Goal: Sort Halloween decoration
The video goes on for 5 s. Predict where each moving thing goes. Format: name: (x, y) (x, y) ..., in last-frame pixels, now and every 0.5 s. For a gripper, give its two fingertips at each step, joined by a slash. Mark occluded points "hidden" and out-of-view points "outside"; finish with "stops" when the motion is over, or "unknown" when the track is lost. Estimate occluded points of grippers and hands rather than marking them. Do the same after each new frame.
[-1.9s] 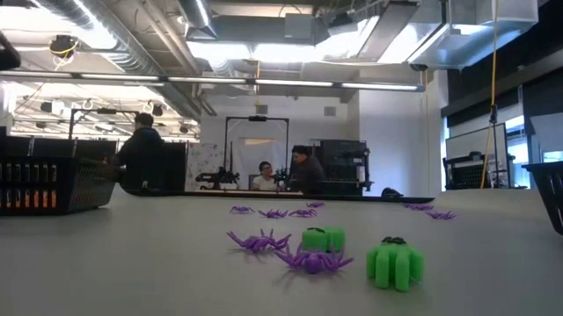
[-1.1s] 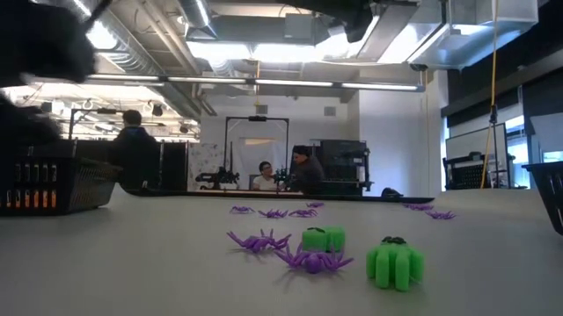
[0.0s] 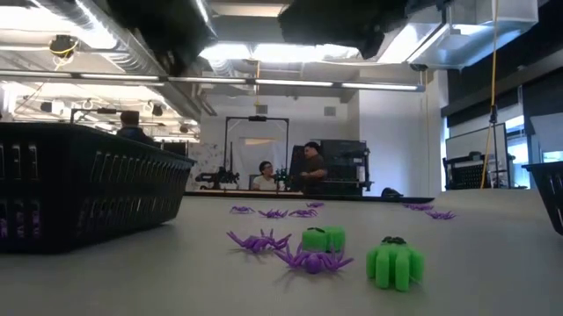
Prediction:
purple toy spider: (442, 215) (442, 215) (442, 215) (442, 215) (442, 215) (436, 213) (393, 181) (281, 49) (135, 25) hidden hidden
robot's left gripper: (211, 46)/(204, 33) outside outside outside outside outside stops
robot's right gripper: (281, 23)/(285, 37) (330, 142)/(336, 144) (395, 187)/(399, 183) (441, 184)/(444, 177) (446, 191)/(452, 196) (438, 226)/(444, 225) (406, 192)/(407, 192) (289, 52)/(289, 52) (161, 16)/(164, 22) (196, 85)/(215, 96) (317, 150)/(323, 150)

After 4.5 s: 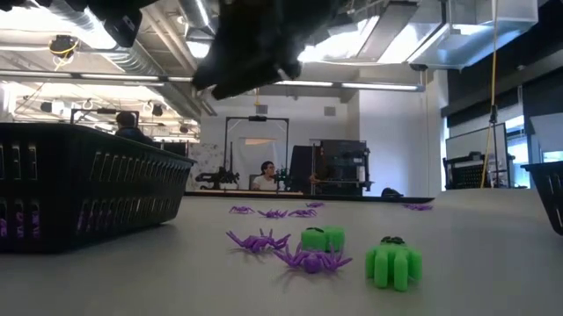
purple toy spider: (418, 207) (417, 207) (415, 207) (414, 207) (397, 196) (335, 93) (215, 12) hidden hidden hidden hidden
robot's right gripper: (196, 85)/(215, 96) (317, 150)/(323, 150) (408, 196)/(418, 196) (412, 211)/(422, 209) (410, 209)/(410, 209) (337, 118)/(337, 118) (244, 13)/(244, 13) (104, 38)/(121, 54) (208, 84)/(234, 114) (349, 134)/(379, 174) (330, 277)/(366, 286)

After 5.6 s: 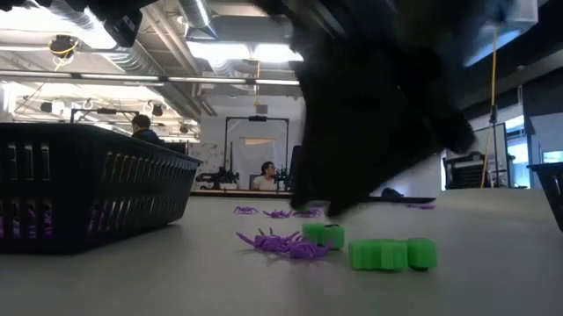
green toy spider: (323, 236) (323, 236) (332, 234) (346, 231) (354, 215) (410, 123) (497, 17) (484, 75) (547, 102) hidden hidden
robot's right gripper: (303, 214)/(335, 221) (258, 184)/(295, 196) (282, 218)/(318, 224) (307, 189)/(340, 193) (354, 254)/(376, 248) (425, 112)/(429, 112) outside (436, 78)/(438, 79) outside outside (405, 18)/(428, 69)

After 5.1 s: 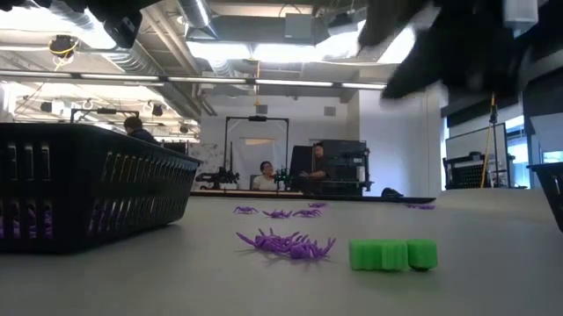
green toy spider: (393, 255) (393, 255) (394, 253) (399, 249) (412, 190) (420, 107) hidden hidden hidden hidden hidden
robot's right gripper: (377, 49)/(398, 97) (422, 217)/(432, 237) (353, 126)/(350, 148) (406, 282)/(389, 266) (416, 221)/(413, 219) (452, 93)/(451, 94) outside outside outside (499, 152)/(504, 154) (376, 160)/(379, 157)

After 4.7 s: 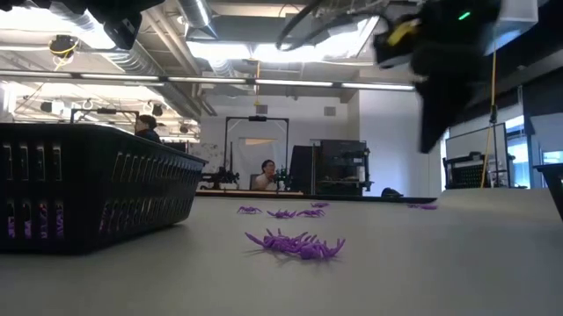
black plastic basket: (94, 187) (94, 187) (94, 187) (83, 187) (70, 187) (60, 186) stops
purple toy spider: (428, 207) (428, 207) (428, 207) (421, 207) (417, 207) (416, 207) (417, 206) (419, 205) (339, 109) hidden (104, 18)
purple toy spider: (316, 250) (316, 250) (316, 250) (298, 250) (278, 252) (263, 255) stops
robot's right gripper: (427, 154)/(430, 151) (370, 165)/(374, 163) (425, 202)/(432, 202) (425, 210)/(431, 209) (424, 210)/(428, 208) (405, 198)/(410, 196) (415, 215)/(421, 212) (413, 206)/(414, 206) (342, 138)/(342, 138) outside outside

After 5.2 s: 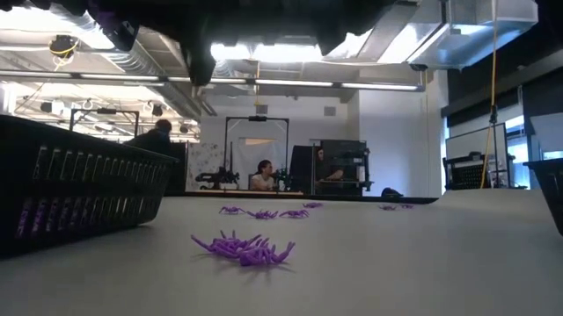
purple toy spider: (407, 206) (407, 206) (407, 206) (407, 206) (407, 206) (403, 206) (396, 201) hidden hidden hidden hidden
robot's right gripper: outside (151, 17)/(154, 47) (273, 20)/(271, 33) (369, 134)/(371, 136) (400, 182)/(404, 182) (397, 207)/(408, 205) (399, 209)/(400, 209) (365, 148)/(365, 148) (307, 24)/(307, 24) outside outside

